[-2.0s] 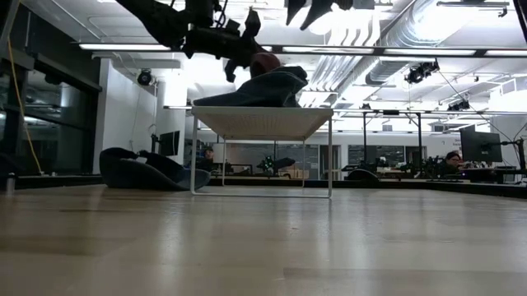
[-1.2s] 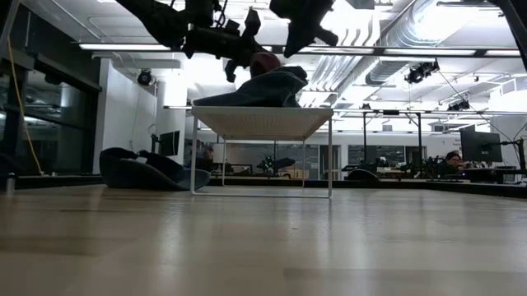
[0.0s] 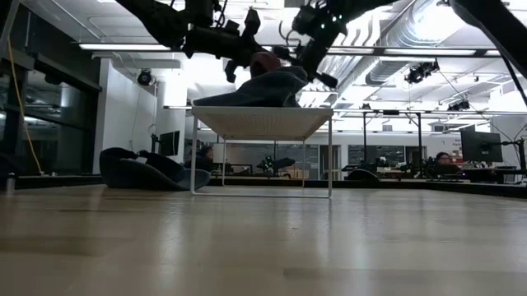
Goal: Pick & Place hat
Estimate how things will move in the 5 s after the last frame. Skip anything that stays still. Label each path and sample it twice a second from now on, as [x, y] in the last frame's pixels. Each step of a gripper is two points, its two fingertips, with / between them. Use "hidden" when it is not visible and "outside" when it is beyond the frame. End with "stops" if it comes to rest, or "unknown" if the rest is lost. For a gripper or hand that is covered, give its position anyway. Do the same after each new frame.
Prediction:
robot's left gripper: [271, 56]/[271, 55] [271, 56]/[271, 56] [271, 53]/[275, 45] [262, 36]/[268, 20] [244, 23]/[251, 9] [231, 21]/[238, 7] [226, 28]/[233, 14] [193, 38]/[203, 29] [164, 54]/[177, 49] [182, 84]/[196, 80] [192, 94]/[199, 89]
robot's right gripper: [287, 92]/[287, 92] [282, 108]/[282, 108] [280, 107]/[280, 107] [278, 107]/[278, 107] [275, 106]/[275, 106] [278, 102]/[278, 102] [290, 68]/[290, 68] [280, 5]/[280, 5] outside outside [273, 17]/[273, 17]

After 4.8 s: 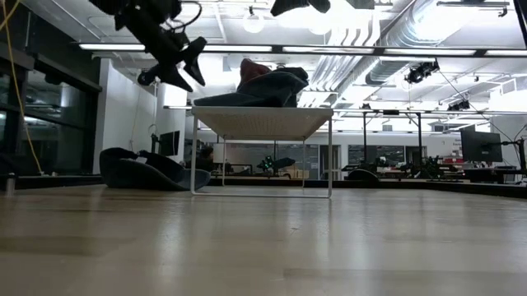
dark red cap: [257, 81] [257, 81] [257, 81] [257, 81] [257, 81] [252, 82] [249, 84] [249, 83] [248, 83] stops
robot's left gripper: [193, 91]/[205, 85] [197, 105]/[197, 105] [214, 115]/[214, 114] [223, 113]/[223, 113] [230, 103]/[230, 103] [240, 81]/[240, 81] [243, 81]/[243, 81] [243, 82]/[243, 82] [236, 83]/[237, 81] [217, 90]/[218, 84] [208, 94]/[208, 88]
robot's right gripper: [273, 12]/[273, 12] [275, 30]/[275, 30] [275, 47]/[275, 47] [274, 55]/[274, 56] [262, 73]/[262, 73] [253, 81]/[253, 81] [248, 91]/[248, 91] [250, 75]/[250, 75] [256, 66]/[256, 66] [257, 67]/[257, 67] [262, 51]/[262, 51]

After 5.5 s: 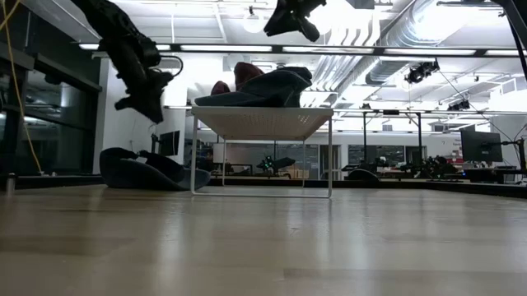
navy baseball cap: [150, 170] [150, 170] [150, 170] [150, 170] [149, 170] [149, 170] [143, 168] [121, 158] [112, 143] [108, 118] [78, 99]
robot's left gripper: [162, 123]/[166, 120] [140, 131]/[150, 130] [123, 135]/[136, 134] [114, 145]/[128, 148] [116, 151]/[130, 154] [117, 155]/[122, 156] [116, 151]/[117, 151] [85, 121]/[85, 121] [88, 101]/[88, 101] [115, 52]/[115, 52] [106, 9]/[106, 9]
robot's right gripper: [265, 31]/[267, 33] [264, 30]/[271, 39] [267, 33]/[273, 42] [266, 33]/[273, 42] [265, 30]/[271, 40] [263, 27]/[270, 38] [269, 32]/[276, 42] [271, 24]/[276, 35] [274, 1]/[278, 14] outside outside

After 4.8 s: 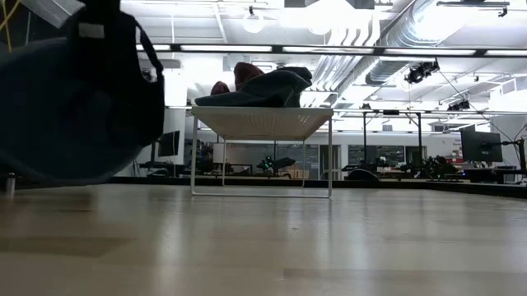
navy baseball cap: [78, 100] [78, 96] [95, 100] hidden hidden hidden hidden hidden hidden hidden hidden
robot's left gripper: [116, 21]/[116, 21] outside outside outside outside outside outside outside outside outside outside

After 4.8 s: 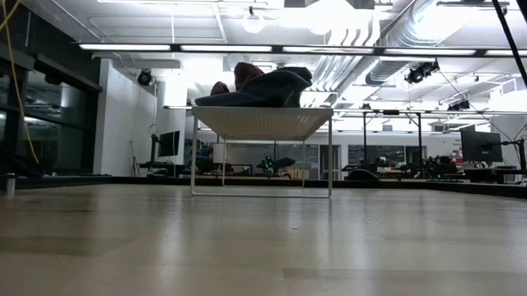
navy baseball cap: hidden hidden hidden hidden [156, 2] hidden hidden [240, 2] [229, 6] [205, 12] [193, 17]

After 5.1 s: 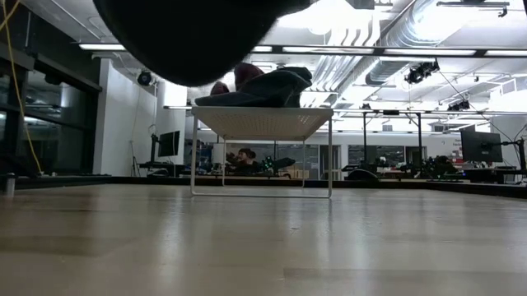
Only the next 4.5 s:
navy baseball cap: [191, 18] [151, 2] hidden hidden hidden hidden hidden hidden hidden hidden

